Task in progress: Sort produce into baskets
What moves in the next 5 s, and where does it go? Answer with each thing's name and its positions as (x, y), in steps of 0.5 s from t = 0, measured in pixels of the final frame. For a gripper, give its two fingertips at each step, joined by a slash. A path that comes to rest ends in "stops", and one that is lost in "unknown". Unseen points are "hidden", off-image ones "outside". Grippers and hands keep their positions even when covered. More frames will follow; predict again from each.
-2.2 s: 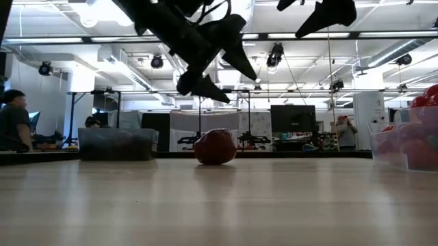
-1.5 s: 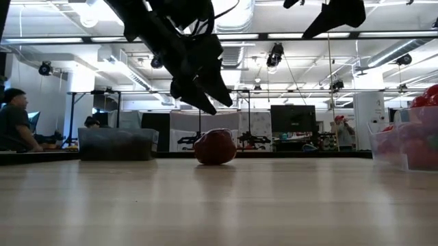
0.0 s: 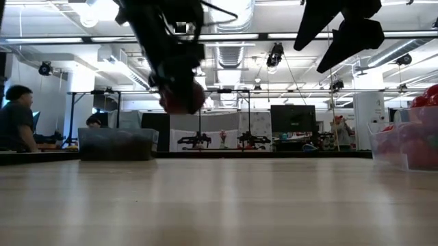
dark red apple: (182, 97) (138, 100) (103, 107) (103, 119) (107, 113) (106, 114) (106, 120) (108, 126) stops
robot's left gripper: (186, 117)/(195, 117) (122, 78)/(137, 83) (95, 113)/(114, 121) (95, 123)/(115, 131) (102, 110)/(123, 116) (96, 112)/(116, 119) (97, 111)/(113, 120) (98, 111)/(115, 121) (109, 104)/(132, 102) (187, 27)/(203, 3) (217, 3)/outside
robot's right gripper: (298, 49)/(318, 70) (285, 47)/(308, 67) (286, 38)/(310, 63) (290, 39)/(313, 65) (301, 49)/(322, 70) (304, 51)/(326, 71) (307, 51)/(328, 72) (274, 78)/(289, 78) (278, 54)/(288, 56) (356, 8)/(343, 29) outside

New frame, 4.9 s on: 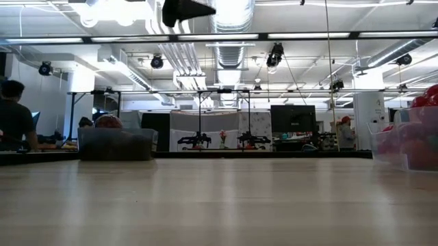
dark red apple: hidden hidden hidden hidden hidden hidden hidden (336, 86) (252, 139) (251, 148) (253, 148)
robot's left gripper: (214, 11)/outside (221, 2)/outside outside outside outside outside outside (176, 5)/outside (131, 38)/(122, 9) (154, 36)/(149, 9) (192, 60)/(196, 41)
robot's right gripper: outside outside outside outside outside outside outside (308, 98)/(339, 110) (256, 171)/(279, 169) (271, 131)/(299, 135) (303, 40)/(326, 58)

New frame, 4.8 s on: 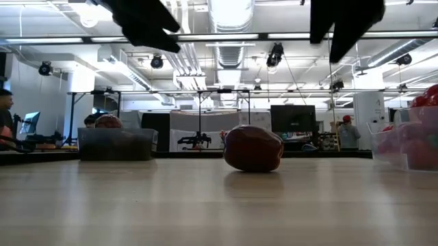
dark red apple: (253, 148) (253, 148) (224, 149) (198, 149) (181, 148) (213, 149) (237, 148) (255, 148) (243, 147) (224, 146) (197, 136)
robot's left gripper: (176, 48)/(174, 29) (185, 98)/(196, 79) (167, 110)/(185, 92) (163, 141)/(192, 111) (154, 141)/(192, 103) (146, 155)/(191, 121) (165, 166)/(208, 140) (187, 166)/(228, 137) (186, 166)/(228, 134) (202, 163)/(237, 139) (178, 147)/(205, 132)
robot's right gripper: (317, 52)/(333, 68) (274, 96)/(290, 99) (267, 141)/(281, 137) (226, 129)/(252, 141) (186, 117)/(219, 138) (224, 97)/(249, 111) (261, 70)/(285, 80) (276, 128)/(290, 127) (232, 129)/(257, 150) (217, 128)/(243, 150) (216, 99)/(242, 126)

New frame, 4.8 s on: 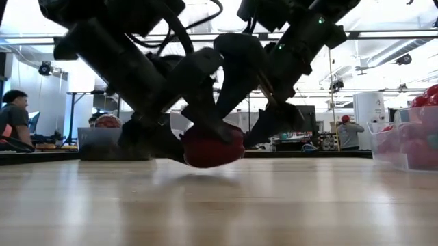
dark red apple: (213, 145) (172, 123) (132, 101) (139, 116) (144, 128) stops
robot's left gripper: (198, 161)/(228, 142) (150, 98)/(172, 90) (121, 100)/(139, 104) (118, 117)/(141, 123) (149, 77)/(166, 66) (139, 2)/outside (156, 14)/outside (152, 2)/outside (151, 11)/outside (147, 49)/(132, 15) (140, 80)/(122, 49)
robot's right gripper: (217, 121)/(244, 145) (228, 56)/(251, 80) (245, 34)/(272, 71) (269, 29)/(301, 73) (273, 32)/(301, 58) (247, 58)/(272, 67) (283, 36)/(296, 35) (293, 30)/(293, 30) (300, 36)/(300, 36) (319, 24)/(319, 24) (326, 57)/(326, 57)

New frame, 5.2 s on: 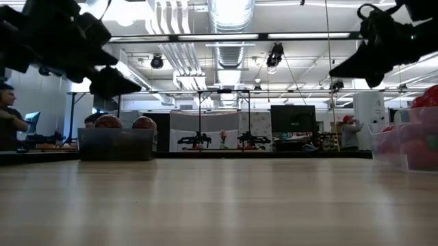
robot's left gripper: (141, 85)/(120, 61) (135, 108)/(119, 92) (130, 104)/(117, 92) (117, 85)/(98, 73) (110, 83)/(73, 67) (109, 82)/(72, 64) (110, 80)/(74, 61) stops
robot's right gripper: (328, 75)/(328, 75) (344, 77)/(344, 78) (343, 46)/(342, 46) (342, 59)/(342, 59) stops

